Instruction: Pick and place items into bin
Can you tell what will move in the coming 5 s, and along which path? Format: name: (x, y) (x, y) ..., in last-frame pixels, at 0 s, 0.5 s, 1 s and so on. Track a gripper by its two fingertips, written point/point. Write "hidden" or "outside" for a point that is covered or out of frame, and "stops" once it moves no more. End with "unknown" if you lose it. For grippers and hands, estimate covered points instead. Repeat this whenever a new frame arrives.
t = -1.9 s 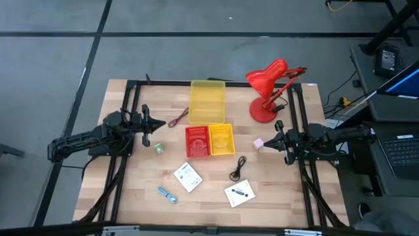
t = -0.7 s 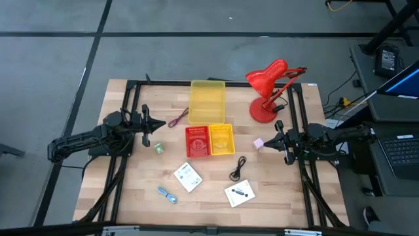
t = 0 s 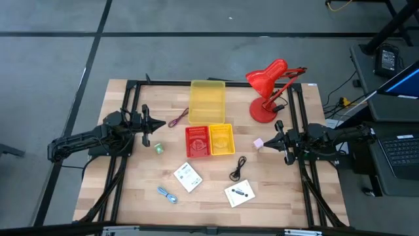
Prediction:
robot's left gripper: (166, 123)/(166, 123) (166, 123)/(166, 123) (166, 123)/(166, 123) (166, 123)/(166, 123) (166, 123)/(166, 123) (166, 123)/(166, 123) (166, 123)/(166, 123) (165, 130)/(165, 130) (165, 128)/(165, 128) (169, 124)/(169, 124) (176, 125)/(176, 125)
robot's right gripper: (265, 144)/(265, 144) (265, 144)/(265, 144) (265, 144)/(265, 144) (265, 144)/(265, 144) (265, 144)/(265, 144) (265, 144)/(265, 144) (265, 144)/(265, 144) (266, 139)/(266, 139) (266, 133)/(266, 133) (257, 133)/(257, 133) (250, 139)/(250, 139)

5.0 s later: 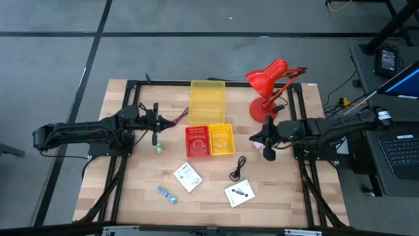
pink charger plug: (259, 144) (259, 144) (259, 144) (259, 144) (259, 144) hidden hidden hidden hidden hidden (238, 141)
robot's right gripper: (250, 139)/(250, 139) (250, 142)/(250, 142) (253, 147)/(254, 140) (255, 148)/(256, 137) (257, 147)/(258, 136) (258, 149)/(259, 139) (259, 150)/(260, 140) (257, 150)/(257, 140) (257, 148)/(257, 142) (252, 149)/(253, 143) (242, 146)/(243, 139)

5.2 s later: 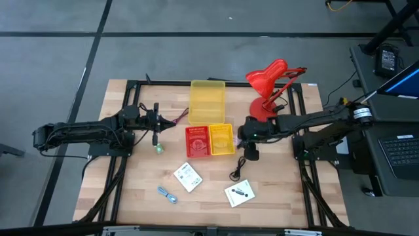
pink charger plug: (238, 141) (233, 141) (232, 140) (232, 138) (232, 135) (227, 134) (221, 134) (222, 133) (221, 135) stops
robot's right gripper: (238, 145)/(238, 138) (231, 146)/(231, 139) (231, 144)/(230, 137) (232, 144)/(231, 136) (231, 138)/(232, 131) (224, 139)/(225, 132) (219, 138)/(221, 131) (221, 137)/(223, 130) (221, 140)/(223, 133) stops

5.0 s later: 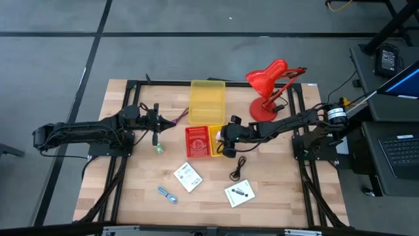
robot's left gripper: (176, 125)/(176, 125) (176, 125)/(176, 125) (176, 125)/(176, 125) (176, 126)/(176, 126) (176, 126)/(176, 126) (176, 124)/(176, 124) (179, 116)/(180, 117) (177, 117)/(179, 123) (175, 120)/(178, 126) stops
robot's right gripper: (219, 140)/(221, 132) (217, 138)/(217, 134) (219, 139)/(219, 139) (228, 136)/(228, 136) (238, 137)/(238, 137) (242, 136)/(242, 136) stops

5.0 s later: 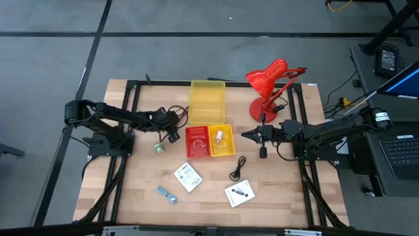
maroon coiled cable: (179, 118) (181, 117) (177, 115) (180, 112) (182, 115) (183, 124) (183, 125) (184, 123) (190, 119) (206, 111) (215, 102)
robot's left gripper: (175, 123)/(177, 128) (175, 125)/(176, 126) (169, 123)/(169, 123) (172, 117)/(172, 117) (179, 119)/(179, 119) (180, 128)/(180, 128) (180, 128)/(180, 129) (180, 127)/(180, 127) (185, 124)/(185, 124) (198, 115)/(198, 115) (207, 110)/(207, 110)

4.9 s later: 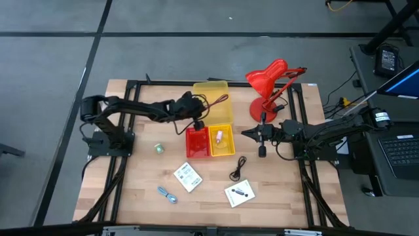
maroon coiled cable: (215, 103) (213, 103) (210, 110) stops
robot's left gripper: (206, 109)/(206, 109) (205, 106)/(205, 107) (205, 105)/(206, 107) (207, 108)/(207, 109) (206, 117)/(206, 117) (207, 128)/(207, 128) (199, 153)/(199, 153) (194, 163)/(194, 163) (188, 176)/(188, 176) (181, 173)/(181, 174) (177, 169)/(177, 169)
robot's right gripper: (242, 132)/(242, 132) (242, 132)/(242, 132) (242, 132)/(242, 132) (242, 132)/(242, 132) (242, 133)/(242, 133) (242, 135)/(242, 135) (242, 144)/(242, 144) (239, 158)/(239, 158) (221, 171)/(221, 171) (206, 180)/(206, 180) (203, 178)/(203, 178)

